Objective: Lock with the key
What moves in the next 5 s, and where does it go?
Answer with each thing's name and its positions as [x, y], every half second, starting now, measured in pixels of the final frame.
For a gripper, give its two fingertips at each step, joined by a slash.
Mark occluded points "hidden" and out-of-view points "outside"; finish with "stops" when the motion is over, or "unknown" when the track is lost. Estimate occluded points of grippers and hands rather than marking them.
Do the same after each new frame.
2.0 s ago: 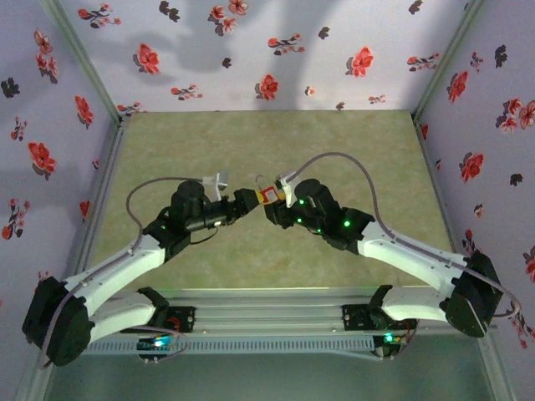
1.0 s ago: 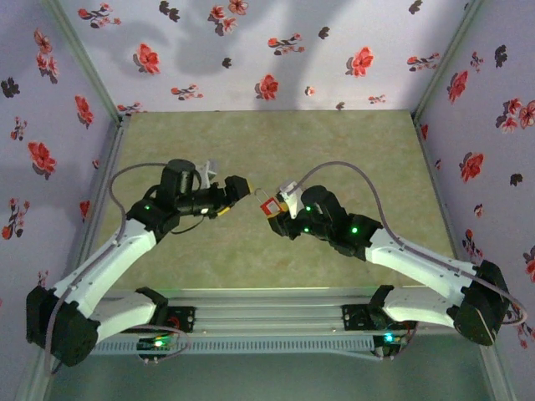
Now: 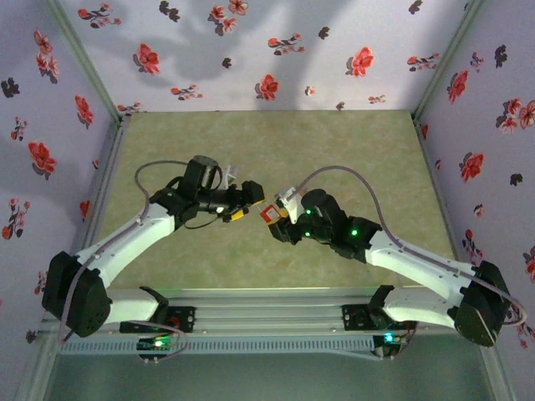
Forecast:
red padlock: [267, 211] [267, 212] [268, 212] [269, 212] [269, 212] [269, 212] [263, 208] [265, 201] [267, 194] stops
small silver key: hidden hidden hidden hidden hidden hidden [275, 217] [278, 208] [280, 199] [282, 195] [283, 195]
robot's left gripper: [249, 210]/[266, 198] [262, 211]/[274, 202] [269, 210]/[277, 203] [272, 210]/[278, 206] [273, 209]/[277, 206] [271, 211]/[275, 208] [262, 207]/[265, 203] [261, 194]/[263, 189] [267, 191]/[269, 186] [272, 191]/[273, 187] [274, 191]/[274, 187]
robot's right gripper: [270, 223]/[278, 216] [270, 224]/[278, 216] [270, 223]/[278, 216] [271, 221]/[279, 214] [272, 220]/[279, 213] [271, 221]/[284, 210] [274, 216]/[299, 199] [287, 191]/[310, 198] [287, 192]/[299, 207] [287, 192]/[295, 205] [289, 191]/[293, 200]

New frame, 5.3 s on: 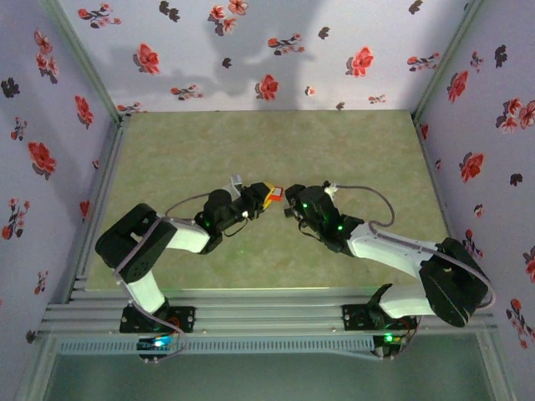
robot's right gripper: [291, 190]/[294, 197] [291, 189]/[293, 195] [289, 190]/[292, 195] [287, 187]/[289, 191] [284, 185]/[286, 188] [283, 184]/[284, 187] [282, 184]/[283, 185] [283, 184]/[283, 185] [284, 185]/[284, 186] stops

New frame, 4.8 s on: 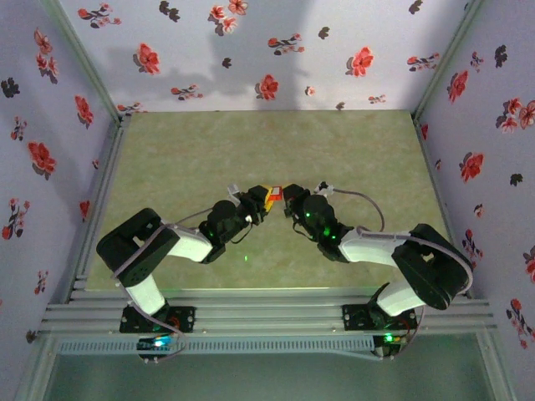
red padlock: [271, 194] [272, 195] [273, 195] [274, 196] [275, 196] [276, 197] [276, 198] [273, 196] [269, 196] [268, 199] [263, 213]
small silver key: [284, 193] [286, 194] [287, 195] [288, 196] [288, 196] [289, 197] [290, 198] [298, 198] [310, 198] [317, 200] [316, 205]
robot's left gripper: [272, 193]/[272, 188] [273, 194]/[273, 189] [275, 194]/[274, 189] [276, 195]/[275, 190] [276, 195]/[276, 190] [277, 196]/[276, 191] [277, 196]/[277, 191] [278, 197]/[278, 192] [271, 194]/[270, 189] [270, 198]/[269, 193] [265, 219]/[267, 215]
robot's right gripper: [287, 186]/[287, 186] [288, 187]/[288, 187] [290, 187]/[290, 187] [291, 188]/[291, 188] [292, 188]/[292, 189] [293, 189]/[293, 189] [294, 190]/[294, 190] [295, 191]/[295, 191] [312, 189]/[312, 190] [323, 189]/[323, 190] [324, 186]/[325, 187]

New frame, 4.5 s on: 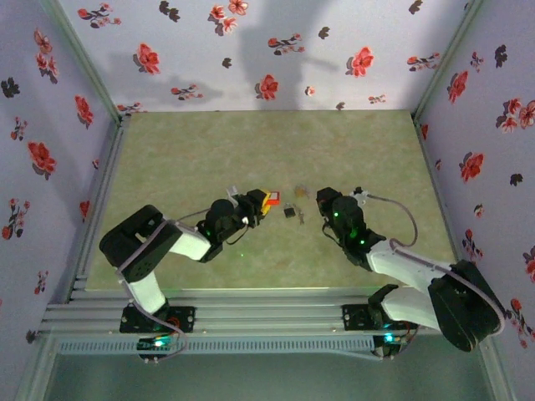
red padlock: [268, 198] [263, 212] [258, 225] [256, 222] [255, 215] [256, 216] stops
small silver key: [317, 200] [316, 205] [315, 210] [312, 212] [308, 215] [306, 215] [305, 216] [304, 217] [296, 225] [289, 225] [281, 225]
robot's left gripper: [270, 198]/[270, 193] [265, 218]/[267, 214] [258, 226]/[263, 223] [255, 213]/[260, 212] [255, 214]/[260, 212] [256, 214]/[261, 213] [254, 215]/[262, 213] [252, 214]/[260, 212] [240, 202]/[253, 199] [208, 205]/[233, 200] [191, 206]/[218, 200]
robot's right gripper: [322, 189]/[323, 190] [324, 186]/[324, 186] [319, 197]/[319, 197] [310, 203]/[310, 203] [308, 204]/[308, 204] [306, 204]/[306, 204] [304, 206]/[304, 206] [303, 207]/[303, 207] [295, 215]/[295, 215] [283, 214]/[283, 214] [276, 216]/[277, 216]

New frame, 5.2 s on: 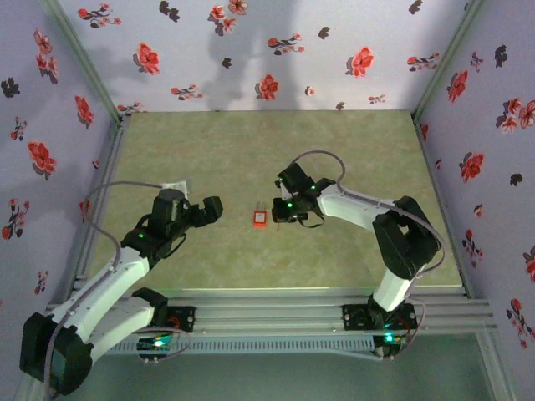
robot's right gripper: [276, 218]/[276, 218] [272, 218]/[273, 218] [269, 216]/[270, 216] [268, 214]/[269, 214] [269, 216]/[270, 216] [270, 216]/[270, 216] [269, 215]/[271, 215] [269, 214]/[272, 214] [270, 213]/[274, 213] [270, 202]/[282, 201] [280, 183]/[310, 178]

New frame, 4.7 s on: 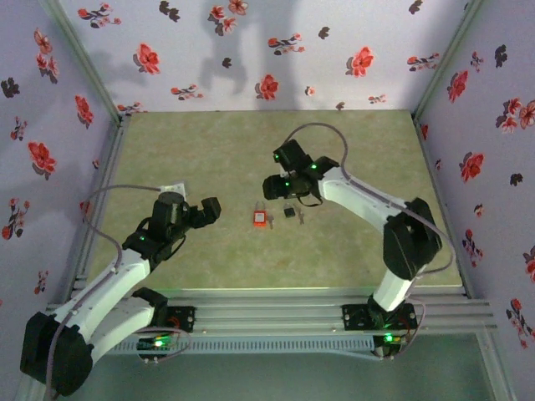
robot's left gripper: [188, 207]/[214, 201] [183, 211]/[209, 201] [174, 199]/[199, 185] [156, 181]/[187, 171] [138, 188]/[169, 178] [130, 191]/[161, 183] [136, 195]/[166, 189] [141, 187]/[170, 183] [148, 187]/[176, 184] stops
robot's right gripper: [270, 192]/[288, 190] [292, 182]/[324, 176] [334, 184]/[368, 181] [364, 183]/[395, 189] [362, 185]/[391, 190] [360, 181]/[388, 186] stops

